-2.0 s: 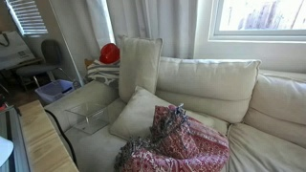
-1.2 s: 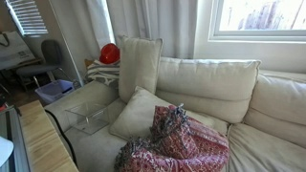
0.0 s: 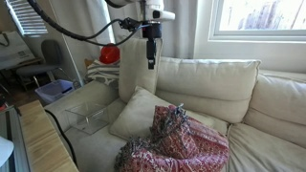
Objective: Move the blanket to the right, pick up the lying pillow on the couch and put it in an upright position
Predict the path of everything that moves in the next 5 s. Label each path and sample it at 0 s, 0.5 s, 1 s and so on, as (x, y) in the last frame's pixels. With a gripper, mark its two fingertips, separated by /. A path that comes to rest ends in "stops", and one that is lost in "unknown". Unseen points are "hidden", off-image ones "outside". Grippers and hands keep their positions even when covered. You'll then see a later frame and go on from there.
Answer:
red patterned fringed blanket: (175, 146) (175, 146) (175, 146) (175, 146) (175, 146) (175, 146) (175, 146) (179, 146) (189, 147) (200, 148) (204, 149)
gripper: (152, 69)/(153, 65) (153, 83)/(155, 78) (154, 81)/(155, 77) (153, 85)/(155, 80) (161, 103)/(161, 99) (167, 113)/(168, 108) (171, 121)/(172, 119) (180, 120)/(181, 119) (201, 119)/(202, 117) (213, 116)/(215, 114) (214, 117)/(216, 116)

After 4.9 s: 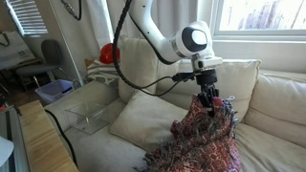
red patterned fringed blanket: (200, 148) (214, 152) (239, 154) (265, 155) (273, 161) (267, 165) (256, 167) (246, 168) (243, 169) stops
gripper: (213, 116)/(215, 115) (233, 123)/(236, 122) (278, 135)/(281, 133) outside outside (278, 150)/(283, 147) (256, 141)/(267, 139) (228, 122)/(233, 128) (214, 110)/(217, 119) (205, 106)/(204, 117) (180, 88)/(174, 101)

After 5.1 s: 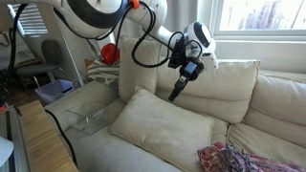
gripper: (178, 87)/(171, 100) (170, 89)/(160, 96) (170, 89)/(159, 95) (157, 85)/(146, 86) (153, 86)/(142, 85) (155, 88)/(144, 86) (155, 94)/(144, 91) (147, 97)/(135, 95) (147, 96)/(136, 94) (141, 93)/(130, 92) (141, 95)/(131, 95)

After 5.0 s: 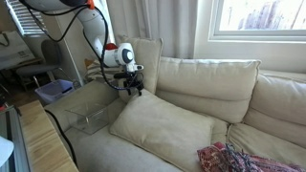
beige rectangular pillow: (165, 129) (165, 129) (165, 129) (166, 128) (168, 123) (169, 119) (170, 118) (177, 109) (182, 97) (181, 90) (183, 96)
gripper: (141, 95)/(131, 95) (141, 97)/(134, 98) (140, 98)/(138, 98) (141, 97)/(140, 97) (147, 87)/(146, 87) (152, 80)/(151, 80) (151, 78)/(151, 78) (163, 65)/(162, 65) (168, 53)/(168, 52) (176, 39)/(176, 38) (183, 29)/(182, 28)

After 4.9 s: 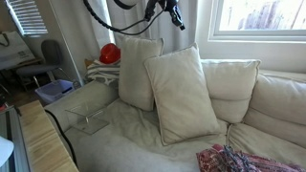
beige rectangular pillow: (183, 96) (183, 96) (183, 96) (183, 96) (183, 96) (183, 96) (185, 93) (186, 89) (183, 82) stops
gripper: (183, 29)/(183, 28) (175, 35)/(174, 31) (168, 45)/(165, 39) (172, 58)/(168, 53) (176, 59)/(174, 56) (176, 59)/(176, 58) (180, 56)/(180, 55) (184, 51)/(184, 50) (182, 44)/(183, 43) (186, 46)/(186, 45) (185, 48)/(188, 44)

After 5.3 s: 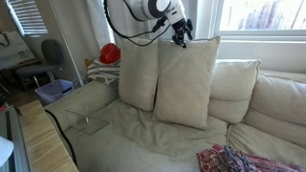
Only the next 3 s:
gripper: (185, 47)/(191, 40) (189, 41)/(197, 30) (175, 37)/(179, 27) (166, 40)/(166, 34) (162, 33)/(159, 27) (161, 34)/(159, 28) (160, 32)/(153, 27)

